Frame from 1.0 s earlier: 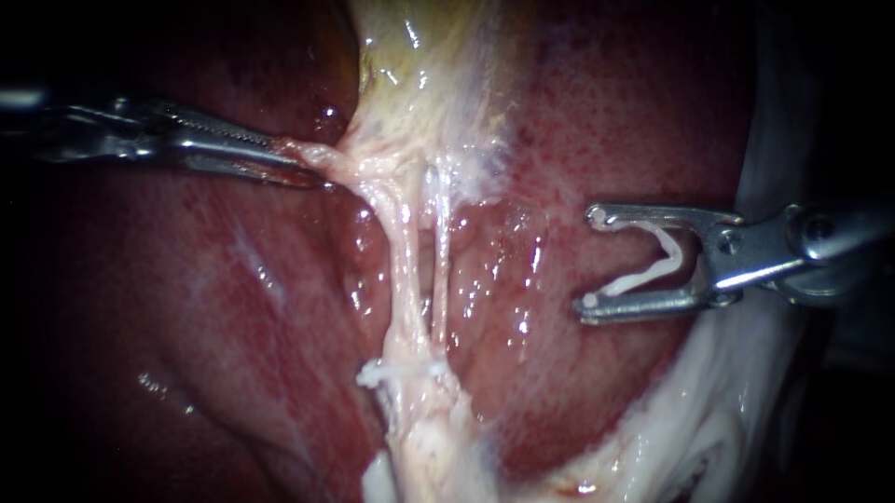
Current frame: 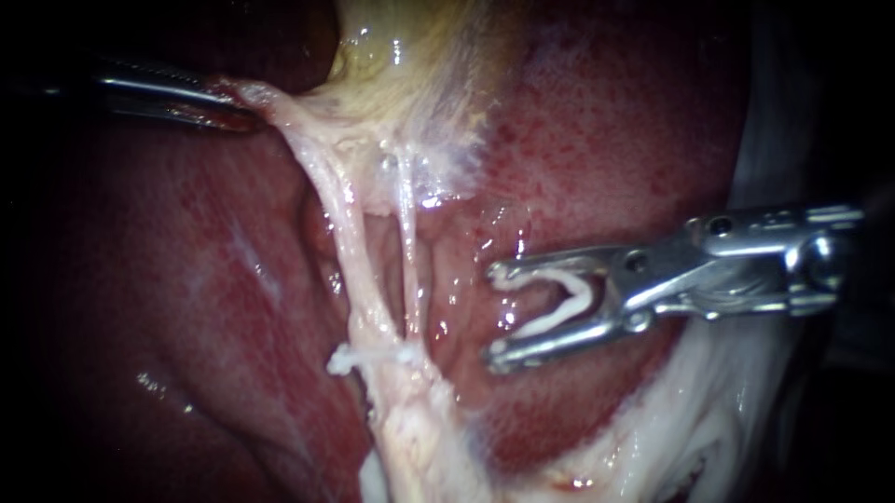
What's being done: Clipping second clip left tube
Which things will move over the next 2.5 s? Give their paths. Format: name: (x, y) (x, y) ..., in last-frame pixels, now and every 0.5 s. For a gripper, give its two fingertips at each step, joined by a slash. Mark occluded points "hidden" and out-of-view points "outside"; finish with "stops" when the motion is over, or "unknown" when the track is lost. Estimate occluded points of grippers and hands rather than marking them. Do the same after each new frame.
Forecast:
white surgical clip: (548, 306) (435, 345) (432, 337) (394, 334) (357, 362) (350, 370)
right gripper: (491, 272)/(488, 361) (393, 319)/(380, 398) (392, 309)/(383, 383) (357, 316)/(343, 380) (313, 340)/(308, 405) (296, 373)/(295, 397)

